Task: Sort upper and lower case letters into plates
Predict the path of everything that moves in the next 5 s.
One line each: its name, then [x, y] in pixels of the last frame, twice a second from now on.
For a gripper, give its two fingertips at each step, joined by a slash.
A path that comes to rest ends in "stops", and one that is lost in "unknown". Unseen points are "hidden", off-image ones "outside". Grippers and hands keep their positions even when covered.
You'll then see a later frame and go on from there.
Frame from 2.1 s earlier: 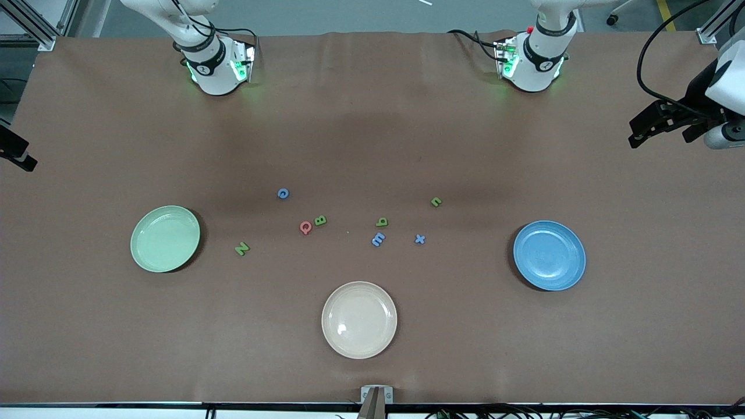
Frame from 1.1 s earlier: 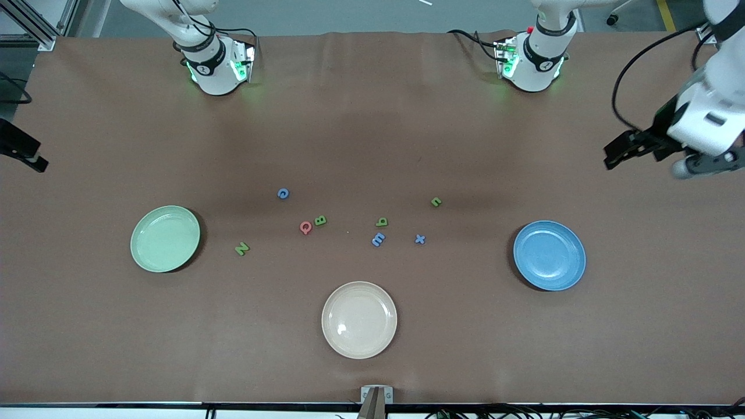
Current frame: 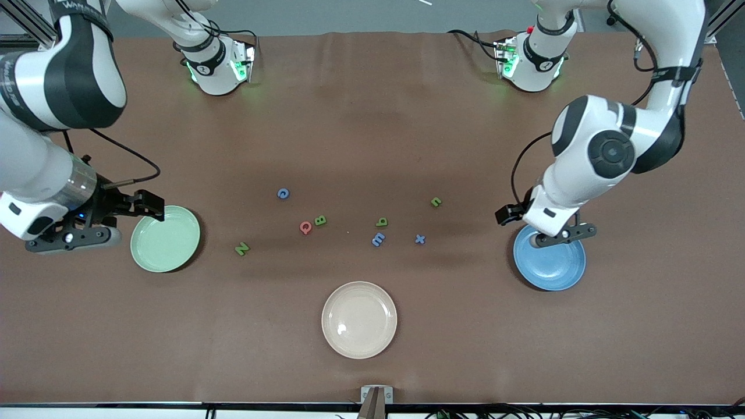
green letter u: [436, 201] hidden hidden hidden hidden hidden hidden hidden hidden hidden [566, 255]
robot's left gripper: [502, 223]/[536, 215] [474, 233]/[506, 224] [441, 230]/[469, 216] [429, 221]/[451, 203] [428, 212]/[443, 197] [433, 210]/[438, 204] [468, 240]/[472, 234] [543, 260]/[549, 254] [555, 260]/[571, 244] [513, 266]/[536, 247] [462, 275]/[483, 255]
robot's right gripper: [118, 224]/[162, 217] [152, 243]/[190, 239] [191, 242]/[224, 244] [203, 250]/[235, 251] [223, 249]/[252, 252] [230, 246]/[253, 249] [235, 250]/[249, 252] [235, 250]/[248, 252] [193, 240]/[208, 241] [128, 231]/[142, 229] [144, 232]/[157, 230]

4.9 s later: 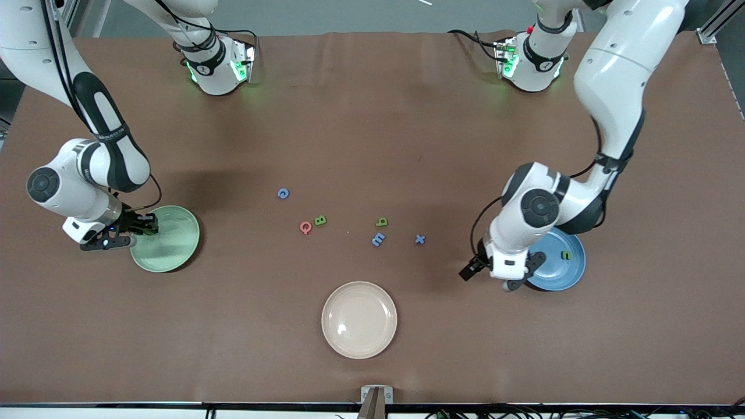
blue letter x: [420, 239] [420, 239] [420, 239] hidden hidden hidden hidden hidden hidden hidden [548, 236]
robot's left gripper: [466, 275]/[488, 255] [436, 270]/[450, 244] [418, 254]/[426, 227] [416, 246]/[421, 229] [423, 246]/[426, 238] [488, 259]/[492, 250] [553, 245]/[558, 237] [543, 246]/[555, 229] [470, 237]/[493, 217] [395, 224]/[419, 208] [369, 231]/[395, 219]
robot's right gripper: [143, 232]/[156, 230] [144, 233]/[162, 230] [148, 225]/[179, 223] [222, 203]/[252, 207] [269, 200]/[297, 200] [271, 196]/[298, 197] [276, 193]/[293, 193] [278, 193]/[288, 194] [225, 195]/[236, 196] [145, 206]/[157, 205] [146, 220]/[157, 218]

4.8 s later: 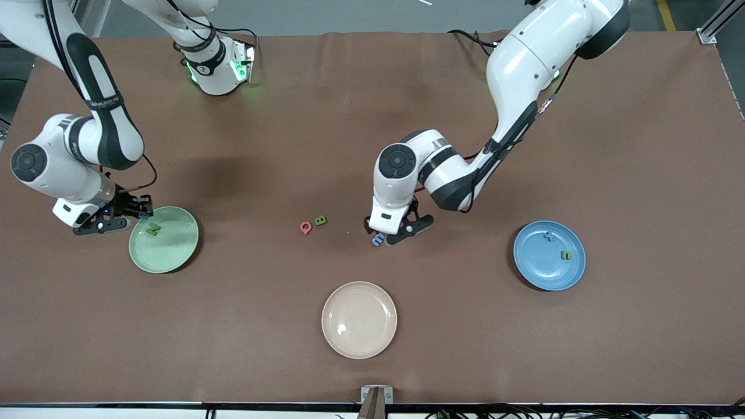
robot's left gripper: [377, 230]/[403, 217] [366, 228]/[391, 218] [371, 228]/[391, 222] [372, 224]/[390, 219] [374, 225]/[388, 220] [376, 226]/[387, 222] [386, 231]/[397, 227] [412, 249]/[423, 243] [496, 285]/[507, 277] [558, 289]/[571, 283] [584, 283]/[597, 278]
robot's right gripper: [139, 215]/[151, 213] [152, 221]/[163, 219] [160, 220]/[171, 218] [159, 226]/[183, 221] [188, 217]/[219, 216] [252, 210]/[280, 221] [283, 218]/[306, 234] [289, 220]/[311, 237] [298, 222]/[314, 235] [302, 226]/[311, 233] [293, 228]/[302, 234]

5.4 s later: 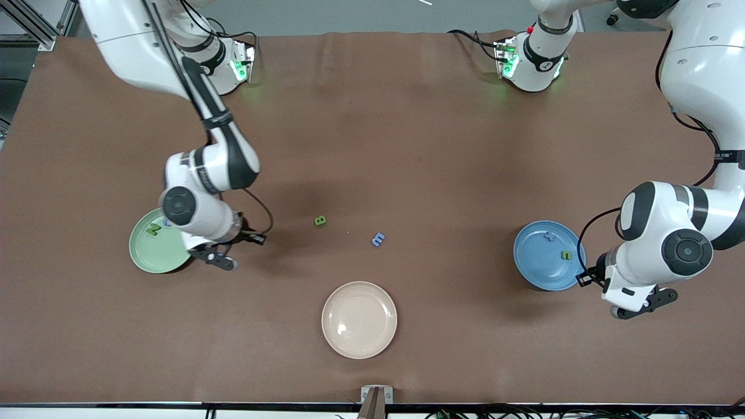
robot's left gripper: [584, 278]/[596, 273] [569, 274]/[581, 269] [546, 268]/[565, 260] [497, 268]/[525, 254] [424, 253]/[450, 237] [382, 251]/[402, 234] [370, 252]/[386, 235] [371, 249]/[385, 234] [375, 246]/[384, 236] [391, 257]/[399, 247] [456, 292]/[464, 280]
robot's right gripper: [250, 235]/[261, 239] [169, 250]/[180, 250] [163, 247]/[175, 246] [170, 246]/[182, 246] [159, 247]/[190, 243] [223, 235]/[256, 228] [274, 223]/[306, 216] [305, 221]/[333, 214] [310, 223]/[331, 218] [315, 220]/[331, 217] [318, 220]/[328, 218]

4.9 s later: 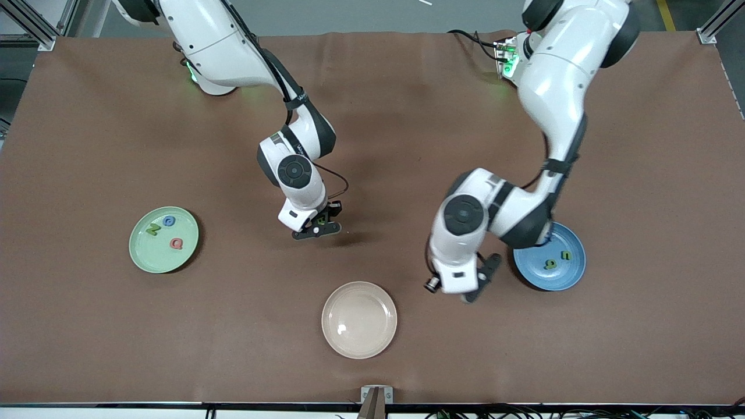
green letter B: [320, 220] [310, 226] [234, 241] hidden hidden hidden [160, 244] stops
robot's left gripper: [439, 286]/[447, 274] [498, 292]/[507, 280] [549, 272]/[558, 262] [537, 263]/[556, 248] [560, 263]/[593, 241] [600, 245]/[642, 227] [643, 175]/[697, 163] [660, 145]/[711, 137] [655, 130]/[705, 124] [655, 131]/[705, 126] [648, 136]/[699, 131]
robot's right gripper: [318, 220]/[328, 218] [307, 225]/[318, 224] [235, 240]/[247, 236] [162, 247]/[174, 242] [152, 244]/[163, 239] [153, 248]/[167, 240] [132, 239]/[163, 227] [121, 188]/[158, 186] [80, 148]/[121, 151] [41, 139]/[85, 144] [16, 137]/[61, 144]

